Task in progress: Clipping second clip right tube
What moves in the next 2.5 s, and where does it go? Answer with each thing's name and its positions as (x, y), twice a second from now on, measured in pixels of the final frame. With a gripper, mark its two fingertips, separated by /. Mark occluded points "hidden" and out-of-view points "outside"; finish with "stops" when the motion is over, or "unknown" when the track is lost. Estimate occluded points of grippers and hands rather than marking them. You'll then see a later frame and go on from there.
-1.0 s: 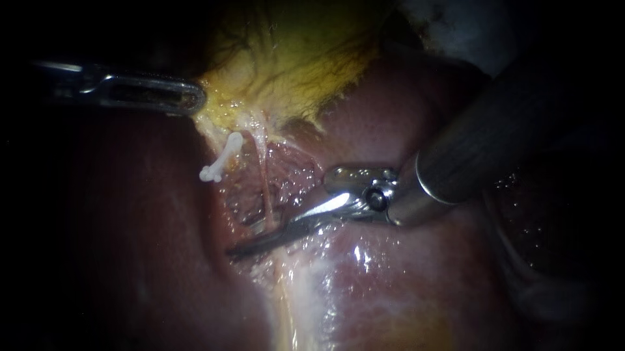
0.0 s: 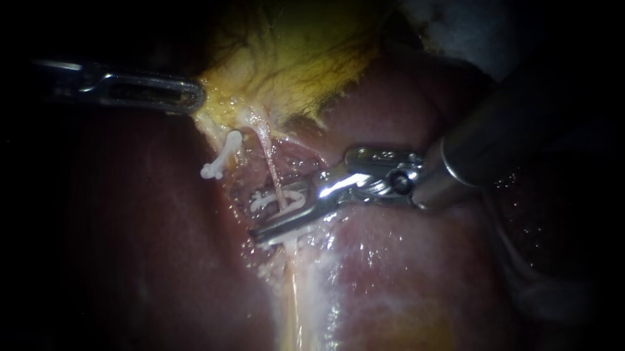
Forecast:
white surgical clip: (278, 211) (275, 215) (271, 220) (271, 224) (271, 228) (270, 230)
right gripper: (251, 237)/(250, 200) (251, 243)/(244, 205) (251, 250)/(238, 211) (247, 250)/(238, 220) (243, 250)/(237, 229) (241, 251)/(236, 235)

